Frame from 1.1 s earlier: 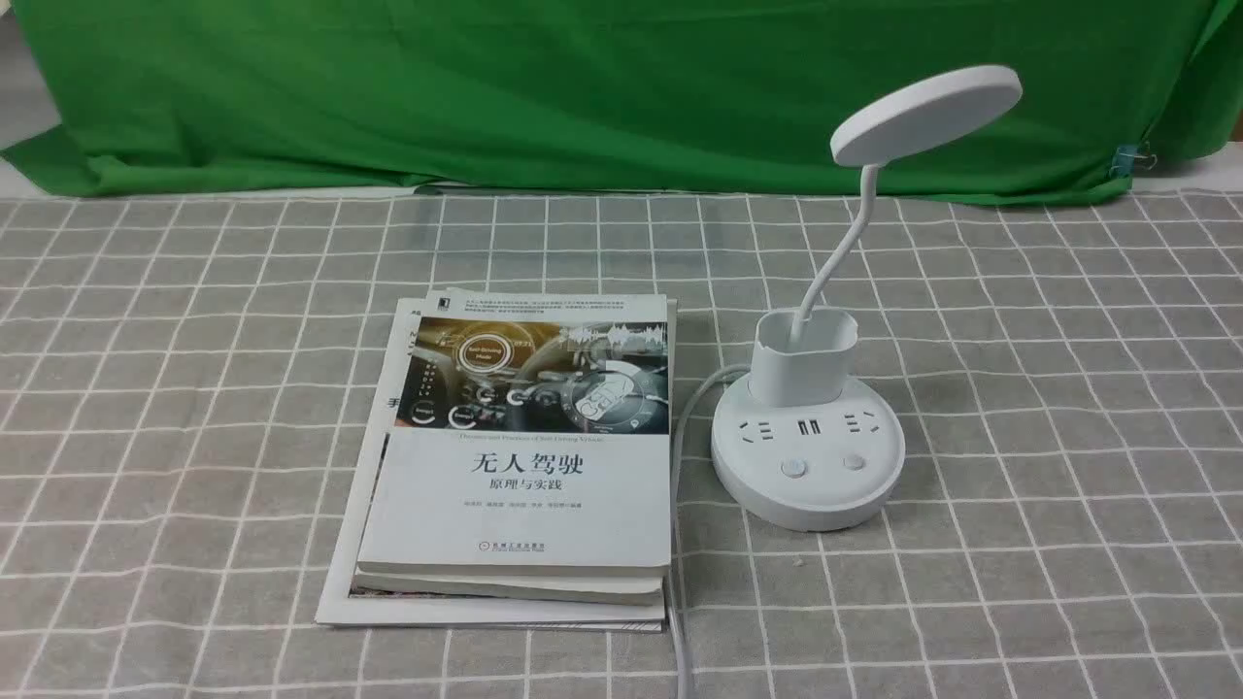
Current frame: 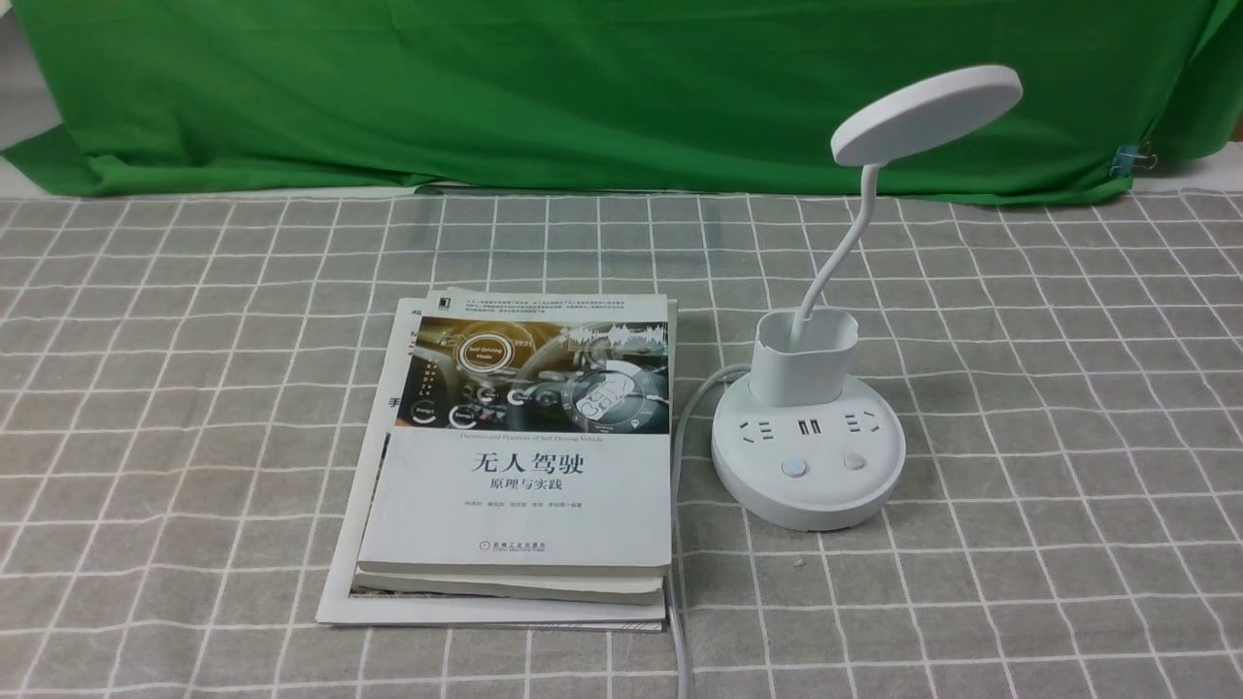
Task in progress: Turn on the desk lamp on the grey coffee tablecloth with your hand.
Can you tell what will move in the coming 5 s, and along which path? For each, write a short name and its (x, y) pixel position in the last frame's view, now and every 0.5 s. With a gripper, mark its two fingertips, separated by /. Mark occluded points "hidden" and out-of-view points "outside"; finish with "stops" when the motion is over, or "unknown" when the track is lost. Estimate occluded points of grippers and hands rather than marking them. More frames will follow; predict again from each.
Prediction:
robot's right gripper: outside outside outside (949, 497)/(953, 495) (865, 429)/(869, 428) (859, 437)/(863, 435) (858, 450)/(862, 448) (975, 462)/(980, 460) (1147, 546)/(1156, 543) outside outside

